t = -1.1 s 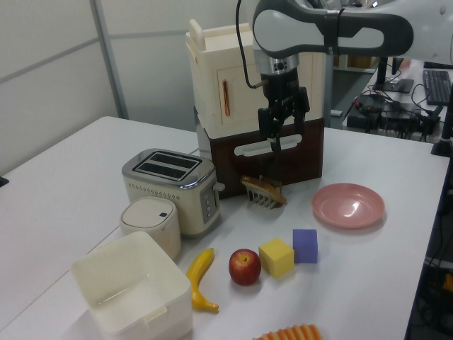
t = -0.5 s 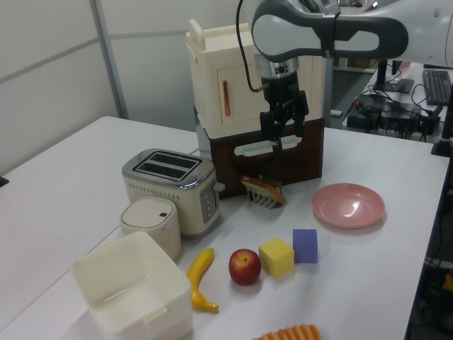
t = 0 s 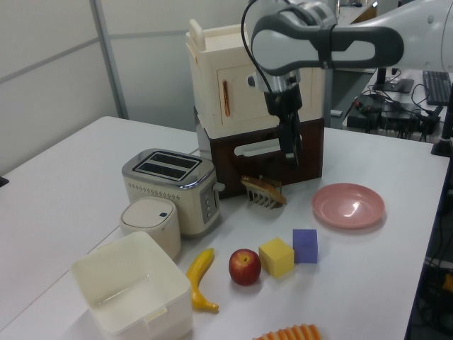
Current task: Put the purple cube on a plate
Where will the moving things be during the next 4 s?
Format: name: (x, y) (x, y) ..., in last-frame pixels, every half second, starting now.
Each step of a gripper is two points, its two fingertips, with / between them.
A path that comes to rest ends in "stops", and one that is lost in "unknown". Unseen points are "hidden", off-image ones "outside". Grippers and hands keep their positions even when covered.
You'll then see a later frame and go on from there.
purple cube: (305, 246) (305, 246) (305, 246) (305, 246) (305, 245) (311, 233) (335, 196) (353, 198) (352, 200)
gripper: (298, 151)/(294, 166) (306, 182)/(308, 197) (317, 207)/(321, 226) (317, 216)/(321, 236) (307, 228)/(311, 250) (308, 226)/(310, 240) (341, 188)/(342, 200) (358, 186)/(359, 200) (352, 166)/(349, 184)

